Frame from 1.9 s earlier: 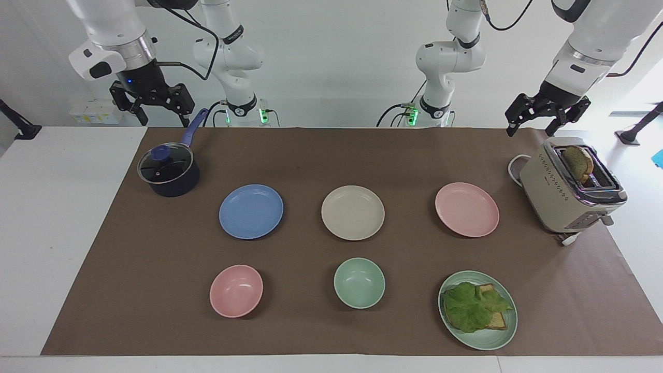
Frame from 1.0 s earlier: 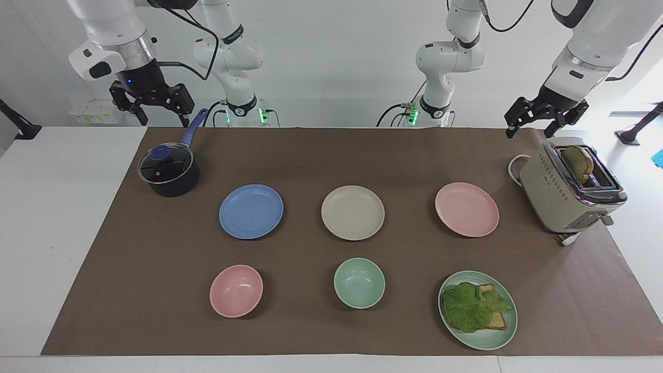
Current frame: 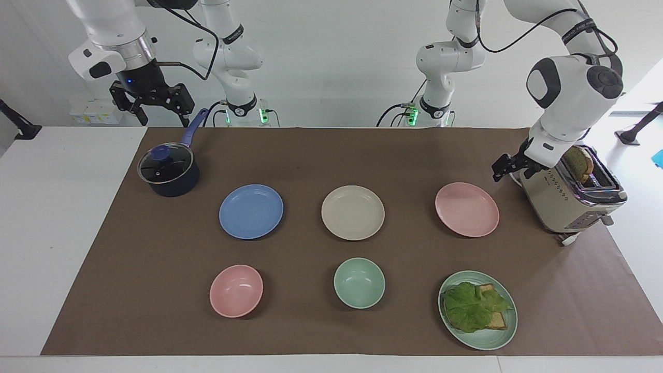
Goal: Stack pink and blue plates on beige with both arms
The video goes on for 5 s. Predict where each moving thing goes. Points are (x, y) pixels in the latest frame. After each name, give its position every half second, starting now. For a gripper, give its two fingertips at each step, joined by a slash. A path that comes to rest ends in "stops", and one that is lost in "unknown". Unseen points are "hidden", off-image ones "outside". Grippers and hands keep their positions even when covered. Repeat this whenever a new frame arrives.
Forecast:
pink plate: (467, 209) (467, 209) (467, 209) (465, 208) (465, 200) (435, 194) (377, 195) (355, 205) (352, 210) stops
robot's left gripper: (499, 178)/(527, 175) (482, 200)/(508, 196) (483, 202)/(502, 198) (490, 200)/(491, 200) (495, 186)/(497, 186) (459, 179)/(460, 178) (402, 179)/(403, 179) (381, 195)/(383, 195) (375, 197)/(381, 196) (379, 201)/(402, 194) (442, 197)/(468, 191)

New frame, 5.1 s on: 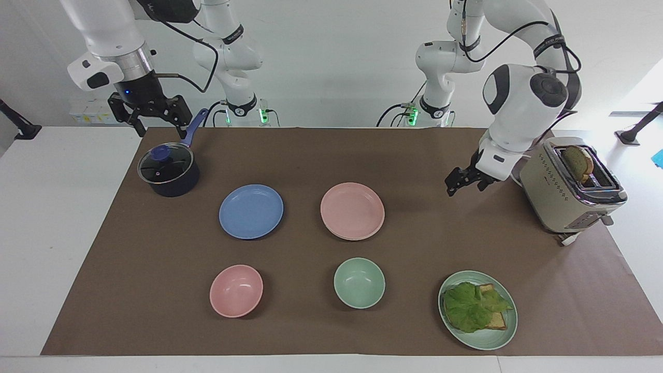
blue plate: (251, 211) (251, 211) (251, 211) (251, 211) (251, 213) (250, 217) (255, 213) (294, 209) (342, 211) (355, 213) (351, 210)
robot's left gripper: (450, 194)/(478, 189) (491, 164)/(526, 163) (503, 144)/(540, 144) stops
robot's right gripper: (144, 134)/(182, 136) (166, 178)/(200, 180) (187, 210)/(217, 210) (202, 214)/(230, 214) (215, 215)/(229, 215) (218, 215)/(220, 215) (217, 210)/(218, 210) (261, 204)/(262, 204) (310, 204)/(312, 204) (323, 207)/(324, 207) (320, 202)/(321, 202)

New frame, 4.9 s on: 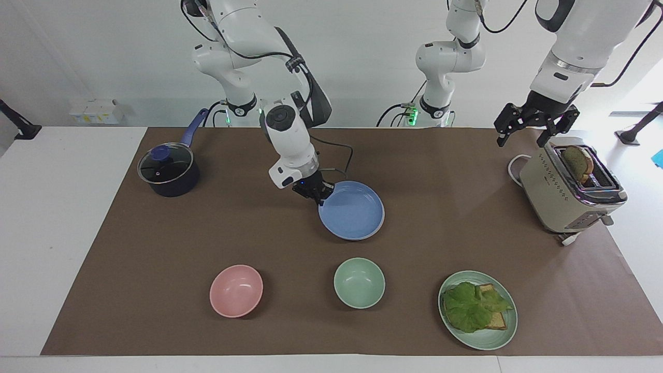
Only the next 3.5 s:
robot's right gripper: (320, 204)/(321, 204) (320, 199)/(322, 199) (312, 198)/(333, 199) (258, 190)/(288, 193) (174, 161)/(207, 165) (151, 127)/(188, 132) stops

